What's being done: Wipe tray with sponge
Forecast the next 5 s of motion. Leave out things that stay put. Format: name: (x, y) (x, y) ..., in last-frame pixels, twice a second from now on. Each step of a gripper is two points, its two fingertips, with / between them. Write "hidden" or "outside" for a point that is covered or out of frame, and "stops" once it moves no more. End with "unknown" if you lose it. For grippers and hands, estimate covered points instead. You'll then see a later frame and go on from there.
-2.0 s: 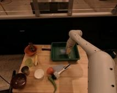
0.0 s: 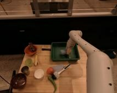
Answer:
gray sponge: (64, 52) (66, 52) (66, 50) (62, 52) (64, 56) (69, 52) (64, 48) (66, 50) (69, 51) (71, 52) (67, 51)
robot's right gripper: (67, 52)/(67, 51) (69, 52)/(69, 51) (69, 49)/(69, 49) (65, 51)/(64, 50) (67, 55)/(66, 54) (71, 52)/(71, 51) (67, 48)/(67, 48) (63, 52)/(63, 51) (68, 54)/(68, 53) (74, 51)/(73, 51) (69, 50)/(69, 50)

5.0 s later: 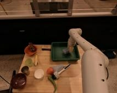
gray sponge: (67, 51) (62, 54) (70, 55) (73, 52) (65, 49) (61, 49) stops
robot's right gripper: (69, 50)/(69, 50) (65, 52)/(65, 52) (71, 54)/(71, 53) (75, 51)/(75, 50) (68, 49)/(68, 48) (63, 49)/(63, 48) stops

